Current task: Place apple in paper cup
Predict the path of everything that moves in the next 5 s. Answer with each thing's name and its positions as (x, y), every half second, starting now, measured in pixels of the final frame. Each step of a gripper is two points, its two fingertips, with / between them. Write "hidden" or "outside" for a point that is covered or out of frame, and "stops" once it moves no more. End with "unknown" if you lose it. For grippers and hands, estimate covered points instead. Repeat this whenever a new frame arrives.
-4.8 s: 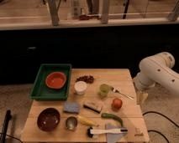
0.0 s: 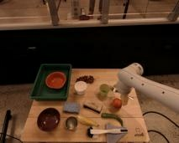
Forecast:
red apple: (117, 104) (117, 104) (117, 104) (117, 104) (117, 104) (117, 103) (119, 103) (121, 102) (121, 100) (121, 97) (122, 94)
robot's right gripper: (124, 105)/(114, 89) (123, 105)/(114, 89) (124, 106)/(114, 90) (124, 108)/(114, 92) (123, 110)/(113, 94) (120, 110)/(113, 100) (118, 105)/(118, 104) (118, 103)/(118, 102) (118, 101)/(117, 100) (119, 98)/(118, 97) (118, 94)/(118, 93)

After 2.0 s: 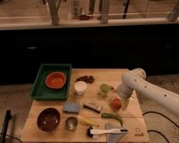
red apple: (117, 104) (117, 103) (119, 103) (121, 102) (121, 100) (121, 97) (122, 94) (120, 92) (117, 91) (114, 89) (110, 88)
robot's right gripper: (123, 110)/(113, 94) (120, 110)/(113, 100) (118, 105)/(118, 104) (118, 103)/(118, 102) (118, 101)/(117, 100) (119, 98)/(118, 97) (118, 94)/(118, 93) (117, 91)/(116, 90) (114, 88)/(113, 87) (111, 86)/(110, 85) (106, 84)/(105, 83)

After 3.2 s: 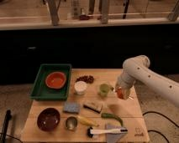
red apple: (122, 93) (119, 92) (115, 90) (112, 89) (109, 87) (106, 86) (102, 84) (99, 83) (96, 81) (93, 80) (89, 78)
robot's right gripper: (119, 93)/(118, 92) (115, 90)/(114, 89) (111, 87)/(111, 86) (108, 85)/(107, 84) (105, 84)/(104, 83) (101, 83)/(100, 82) (97, 82)/(96, 81) (94, 80)/(93, 79) (91, 78)/(91, 77) (89, 77)/(88, 76) (86, 77)/(86, 76)

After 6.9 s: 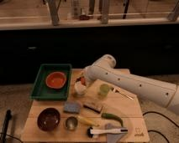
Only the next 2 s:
red apple: (85, 81) (85, 81) (83, 81) (80, 81) (80, 81)
robot's right gripper: (83, 80)/(82, 79) (82, 80)/(82, 79) (79, 80)/(79, 79) (77, 80)/(77, 79) (77, 81)/(76, 80)

